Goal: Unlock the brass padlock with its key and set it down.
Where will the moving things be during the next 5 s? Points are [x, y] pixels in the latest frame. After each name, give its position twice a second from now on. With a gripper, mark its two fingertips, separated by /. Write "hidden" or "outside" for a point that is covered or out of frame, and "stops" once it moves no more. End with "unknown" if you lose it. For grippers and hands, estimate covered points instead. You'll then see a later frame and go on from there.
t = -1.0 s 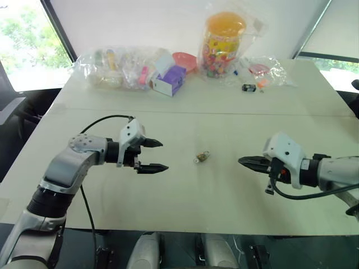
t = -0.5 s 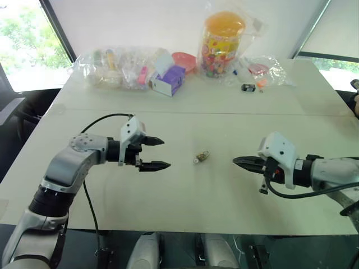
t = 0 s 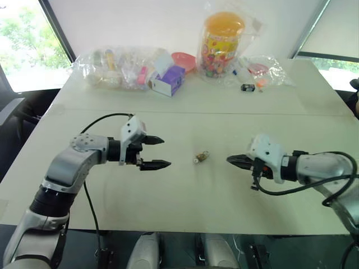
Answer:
brass padlock: [203, 156] [201, 156] [198, 156] [195, 153] [194, 152] [199, 137] [199, 135] [201, 136] [204, 137] [200, 139] [198, 141]
small silver key: [196, 160] [195, 160] [192, 160] [188, 155] [186, 151] [190, 138] [189, 136] [191, 136] [193, 136] [189, 140] [186, 142]
left gripper: [165, 141]/[172, 163] [169, 143]/[177, 164] [165, 143]/[174, 164] [165, 142]/[175, 163] [165, 141]/[176, 161] [179, 123]/[188, 142] [187, 129]/[191, 138] [191, 132]/[193, 137] [194, 135]/[194, 137] [191, 131]/[194, 135] [190, 130]/[196, 135]
right gripper: [227, 158]/[226, 160] [208, 143]/[208, 171] [201, 141]/[201, 162] [194, 143]/[194, 158] [192, 148]/[191, 156] [197, 142]/[196, 131] [197, 140]/[196, 129] [198, 141]/[198, 130] [199, 141]/[200, 132] [196, 144]/[196, 133] [194, 146]/[194, 134]

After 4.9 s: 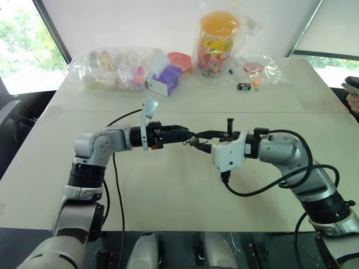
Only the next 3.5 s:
brass padlock: [197, 141] [199, 140] [196, 140] [191, 141] [193, 141] [193, 143] [199, 142] [208, 153]
left gripper: [189, 129]/[195, 134] [194, 134]/[199, 138] [193, 137]/[198, 141] [188, 138]/[193, 142] [189, 137]/[194, 142] [190, 137]/[195, 143] [196, 137]/[201, 142] [205, 149]/[209, 151]
right gripper: [194, 146]/[194, 134] [195, 145]/[194, 134] [196, 148]/[195, 133] [202, 140]/[200, 144] [197, 138]/[196, 142] [196, 141]/[197, 143] [219, 165]/[219, 167] [222, 167]/[222, 169]

